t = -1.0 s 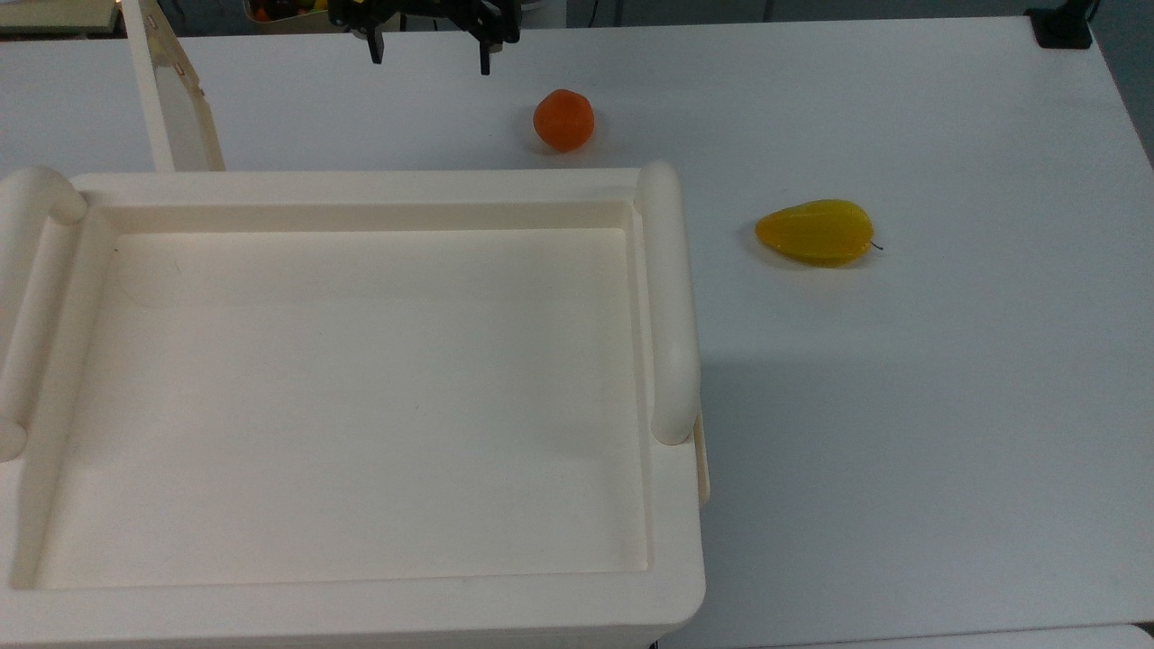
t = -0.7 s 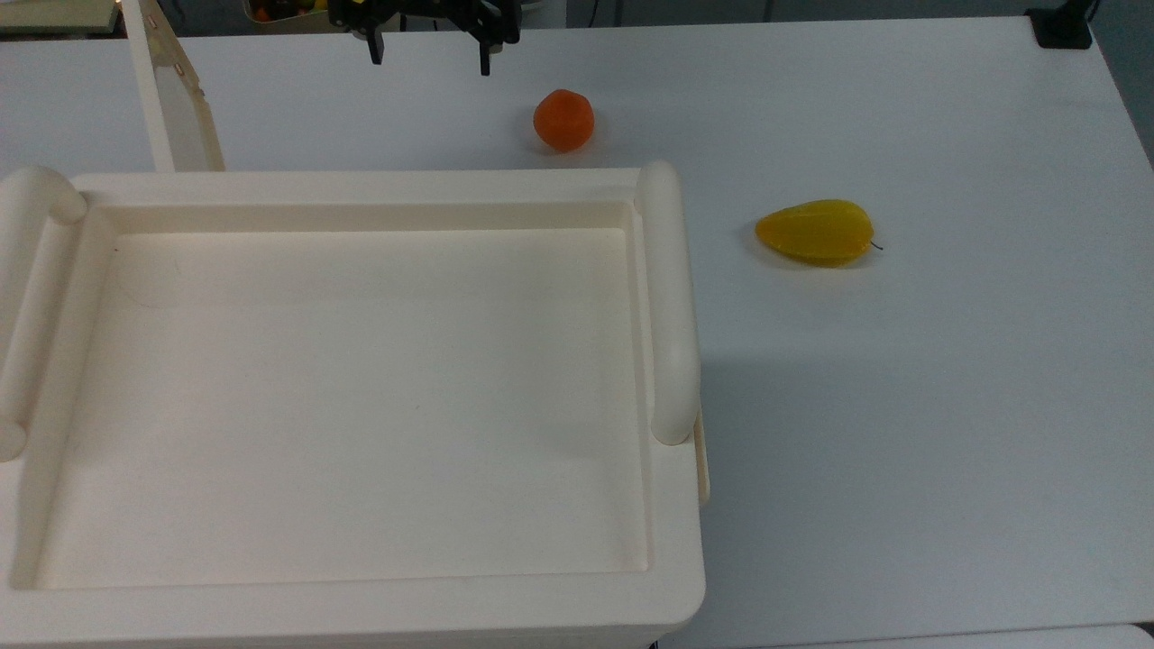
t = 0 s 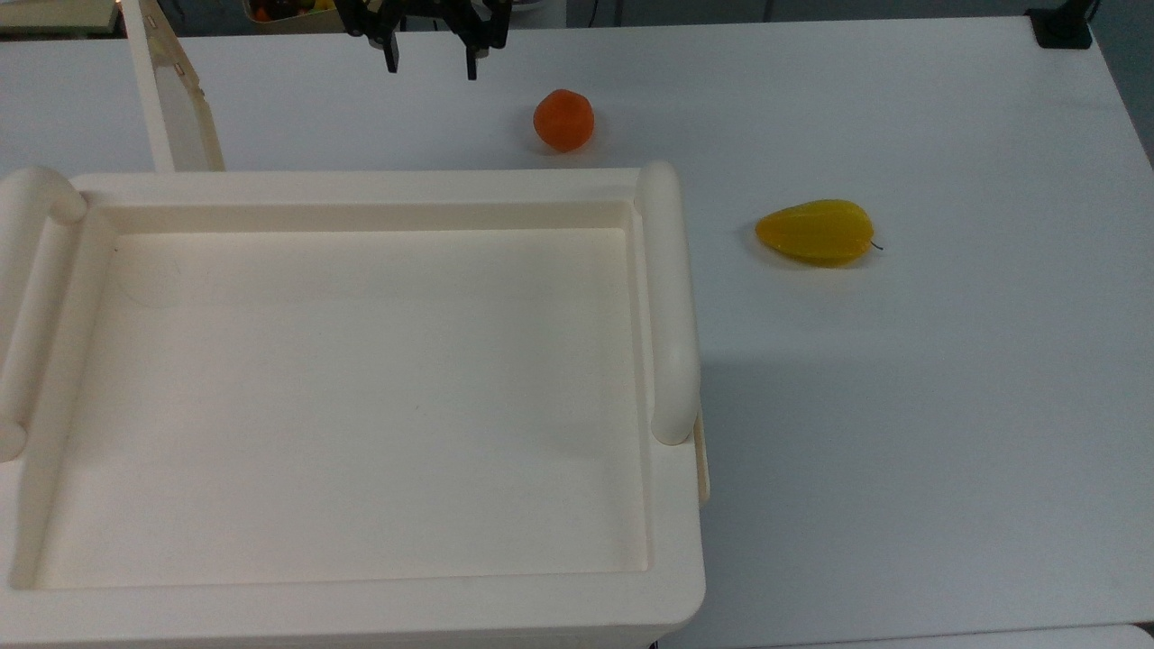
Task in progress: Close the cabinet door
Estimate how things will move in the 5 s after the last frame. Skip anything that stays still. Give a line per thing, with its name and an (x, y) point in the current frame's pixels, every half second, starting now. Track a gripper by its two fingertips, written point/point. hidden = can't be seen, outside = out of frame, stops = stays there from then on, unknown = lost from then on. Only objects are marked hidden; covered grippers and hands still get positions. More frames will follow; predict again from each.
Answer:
cream cabinet door: (184, 126) (184, 126) (184, 126) (184, 126) (184, 126) (184, 126) (207, 128) (364, 139) hidden hidden hidden
gripper: (397, 69)/(469, 75) (433, 77)/(434, 77) (420, 69)/(420, 69) (335, 2)/(336, 2) outside (53, 35)/(54, 35) (107, 72)/(108, 72) (329, 111)/(330, 111) (347, 114)/(348, 114) (409, 126)/(410, 126) (449, 66)/(450, 66)

